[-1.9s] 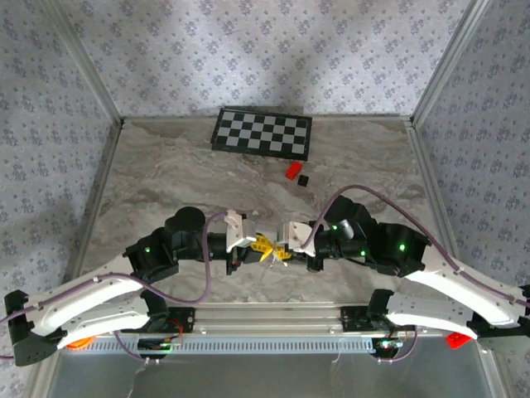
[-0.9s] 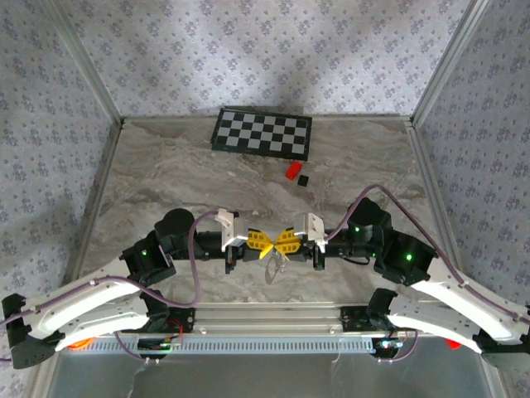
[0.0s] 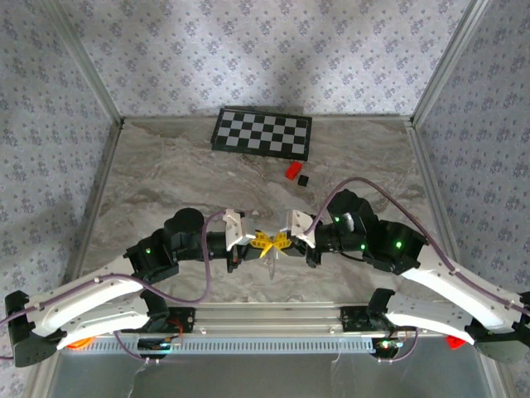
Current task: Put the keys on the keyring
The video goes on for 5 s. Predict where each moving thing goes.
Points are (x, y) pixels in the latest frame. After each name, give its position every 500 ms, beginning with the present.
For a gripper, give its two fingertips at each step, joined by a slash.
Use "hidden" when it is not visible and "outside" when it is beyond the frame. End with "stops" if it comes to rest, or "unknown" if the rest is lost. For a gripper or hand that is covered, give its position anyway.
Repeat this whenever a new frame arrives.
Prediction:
robot's left gripper: (271, 242)/(271, 243) (266, 239)/(266, 240) (260, 242)/(260, 242) (259, 242)/(259, 242) (261, 242)/(261, 242) (261, 242)/(261, 242) (261, 239)/(262, 245) (264, 241)/(265, 244) (262, 244)/(262, 244) (264, 243)/(264, 243) (265, 239)/(266, 247)

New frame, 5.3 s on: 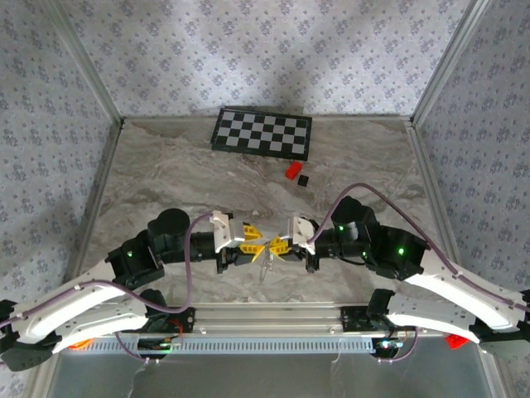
robot's right gripper: (271, 248)/(271, 248) (269, 249)/(269, 249) (267, 248)/(267, 248) (267, 254)/(267, 246) (269, 251)/(269, 247) (268, 249)/(268, 249) (277, 258)/(278, 242) (270, 256)/(271, 242) (269, 251)/(269, 245) stops

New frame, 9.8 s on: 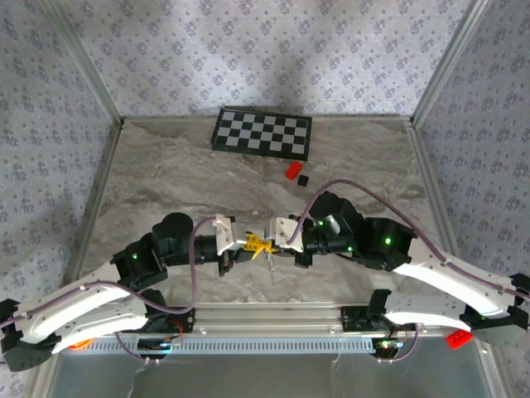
robot's left gripper: (263, 243)/(263, 243) (263, 241)/(263, 242) (264, 240)/(264, 240) (265, 241)/(265, 241) (264, 243)/(264, 243) (264, 244)/(264, 244) (265, 248)/(266, 249) (265, 245)/(265, 246) (265, 245)/(265, 245) (264, 239)/(265, 245) (262, 232)/(265, 241)
robot's right gripper: (266, 246)/(266, 245) (273, 252)/(273, 244) (275, 250)/(276, 241) (275, 248)/(276, 237) (273, 246)/(274, 239) (271, 249)/(271, 249) (269, 253)/(269, 252) (275, 258)/(275, 246) (270, 251)/(270, 240) (268, 246)/(268, 246) (269, 244)/(269, 243)

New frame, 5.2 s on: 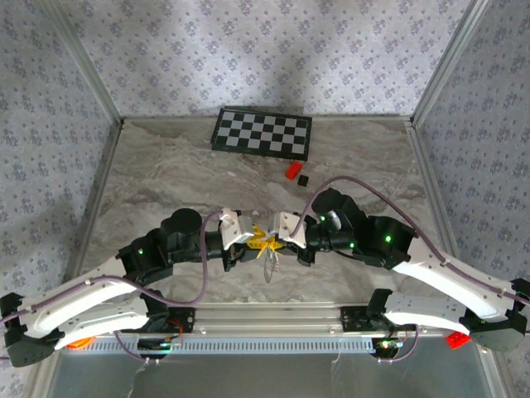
metal keyring with keys: (270, 263) (272, 263) (270, 259) (269, 261) (272, 259) (271, 259) (266, 267) (260, 271) (258, 274) (277, 270) (272, 261)
robot's left gripper: (264, 234)/(266, 241) (264, 232)/(268, 243) (266, 235)/(268, 242) (268, 239)/(268, 239) (267, 241)/(267, 241) (270, 246)/(270, 246) (272, 248)/(272, 248) (272, 251)/(272, 251) (272, 255)/(272, 255) (273, 251)/(273, 251) (267, 243)/(267, 243)
robot's right gripper: (270, 244)/(270, 244) (272, 245)/(272, 244) (273, 243)/(273, 243) (272, 242)/(272, 241) (278, 253)/(279, 242) (278, 250)/(279, 243) (279, 253)/(280, 251) (278, 257)/(278, 257) (273, 259)/(273, 259) (280, 266)/(280, 255) (278, 266)/(279, 253)

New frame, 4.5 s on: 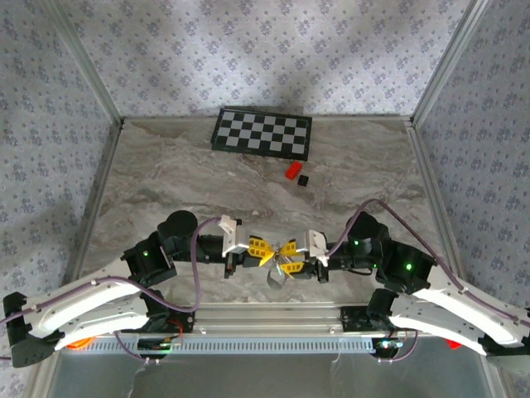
metal keyring with keys: (277, 270) (272, 261) (262, 258) (256, 258) (257, 255) (258, 252) (260, 249) (263, 250) (263, 260) (268, 261) (271, 255)
robot's left gripper: (273, 251)/(273, 251) (267, 243)/(267, 243) (265, 239)/(265, 239) (264, 239)/(264, 239) (261, 238)/(261, 238) (261, 238)/(261, 238) (262, 237)/(262, 238) (262, 238)/(262, 238) (262, 237)/(262, 237) (264, 240)/(264, 240) (265, 242)/(265, 242)
robot's right gripper: (280, 266)/(280, 255) (278, 266)/(279, 253) (266, 262)/(267, 248) (259, 257)/(261, 243) (259, 253)/(262, 238) (258, 254)/(262, 236) (262, 248)/(263, 245) (272, 244)/(272, 243) (273, 238)/(274, 237) (272, 241)/(272, 240) (274, 235)/(274, 235)

